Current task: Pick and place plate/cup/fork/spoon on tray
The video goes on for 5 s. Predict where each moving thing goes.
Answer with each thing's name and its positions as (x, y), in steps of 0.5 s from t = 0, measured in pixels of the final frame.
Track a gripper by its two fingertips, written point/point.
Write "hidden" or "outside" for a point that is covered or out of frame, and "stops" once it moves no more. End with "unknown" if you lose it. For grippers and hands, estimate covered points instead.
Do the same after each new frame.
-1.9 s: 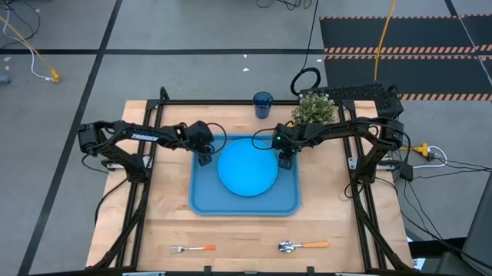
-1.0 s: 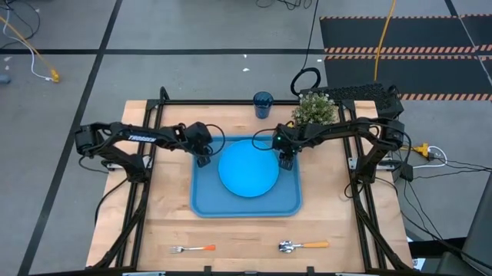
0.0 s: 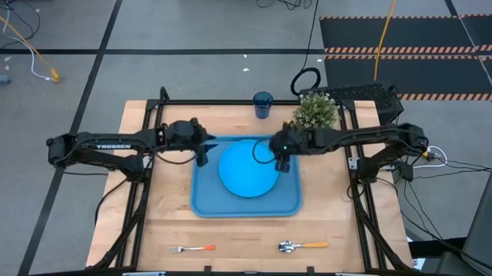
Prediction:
robot's left gripper: (216, 138)/(218, 145) (218, 101)/(221, 109) (216, 101)/(219, 108) stops
robot's right gripper: (272, 152)/(274, 143) (264, 112)/(267, 103) (262, 108)/(264, 100) (262, 110)/(264, 103) (262, 114)/(263, 108) (263, 111)/(263, 111) (271, 126)/(271, 126) (278, 147)/(278, 147) (279, 149)/(279, 149) stops

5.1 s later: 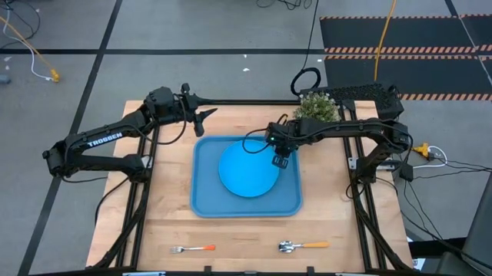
round blue plate: (248, 168) (248, 168) (248, 168) (248, 168) (248, 168) (248, 168) (251, 174) (254, 180) stops
robot's left gripper: (214, 101)/(217, 108) (214, 102)/(217, 109) (214, 102)/(217, 109) (221, 123)/(221, 131) (207, 133)/(206, 141) (188, 134)/(187, 143) stops
robot's right gripper: (278, 151)/(279, 147) (278, 147)/(280, 142) (272, 169)/(275, 163) (260, 188)/(262, 182) (258, 195)/(260, 188) (255, 198)/(257, 192) (257, 205)/(260, 199) (254, 211)/(256, 205) (253, 198)/(256, 192) (288, 228)/(291, 223) (302, 247)/(305, 241)

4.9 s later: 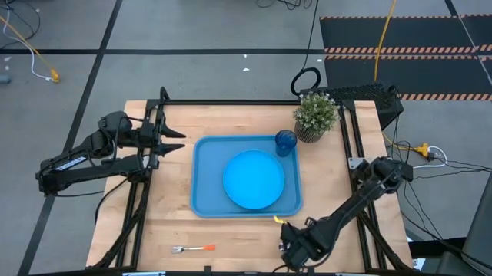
spoon with light orange handle: (304, 246) (304, 246) (304, 246) (303, 248) (279, 240) (228, 205) (214, 182) (215, 183) (215, 186) stops
robot's left gripper: (186, 137)/(185, 145) (188, 140)/(187, 148) (189, 141)/(188, 149) (189, 141)/(188, 149) (189, 141)/(188, 149) (185, 140)/(184, 148) (174, 139)/(173, 148) (174, 138)/(173, 147) (174, 139)/(173, 147) (176, 141)/(174, 149) (185, 139)/(185, 146)
robot's right gripper: (298, 249)/(301, 243) (303, 246)/(305, 239) (300, 251)/(302, 244) (301, 245)/(301, 244) (274, 240)/(274, 239) (223, 207)/(223, 207) (209, 180)/(209, 180) (211, 178)/(211, 178) (209, 177)/(212, 175) (202, 180)/(205, 174) (233, 175)/(236, 165)

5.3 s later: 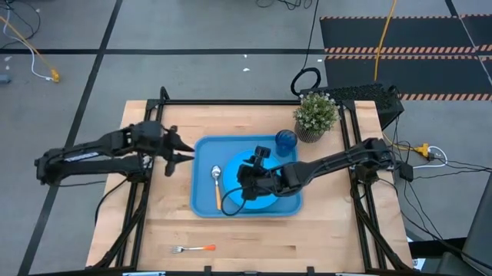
robot's left gripper: (194, 151)/(194, 158) (206, 147)/(206, 154) (203, 150)/(202, 157) (210, 164)/(208, 170) (213, 169)/(210, 175) (213, 175)/(210, 181) (215, 169)/(212, 174) (218, 168)/(216, 174) (221, 169)/(218, 175) (221, 167)/(218, 172) (219, 167)/(219, 168)
robot's right gripper: (241, 169)/(244, 159) (256, 148)/(260, 138) (289, 118)/(294, 109) stops

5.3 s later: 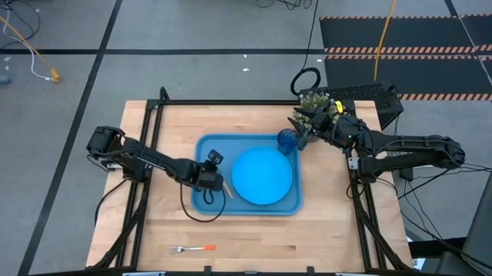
robot's left gripper: (215, 168)/(215, 168) (203, 165)/(203, 165) (210, 167)/(208, 168) (210, 165)/(206, 171) (210, 180)/(211, 187) (208, 215)/(212, 222) (200, 255)/(202, 258) (192, 264)/(194, 267) (180, 254)/(182, 265) (179, 243)/(180, 252) (187, 242)/(187, 251)

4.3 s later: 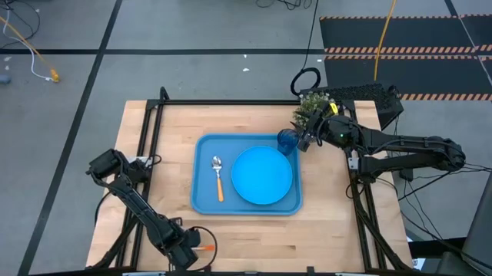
fork with orange handle: (193, 248) (194, 248) (194, 243) (198, 226) hidden hidden hidden (209, 182) (205, 179) (204, 178) (203, 176)
robot's left gripper: (179, 246)/(179, 256) (187, 245)/(187, 253) (186, 241)/(186, 242) (190, 216)/(190, 216) (198, 192)/(198, 193) (204, 182)/(204, 182) (208, 176)/(208, 176) (208, 178)/(208, 178) (205, 175)/(205, 175) (205, 175)/(205, 175) (208, 171)/(202, 172)
robot's right gripper: (291, 121)/(296, 112) (291, 120)/(296, 112) (291, 120)/(296, 111) (291, 119)/(296, 111) (291, 119)/(296, 111) (294, 124)/(299, 116) (299, 119)/(305, 111) (303, 114)/(309, 107) stops

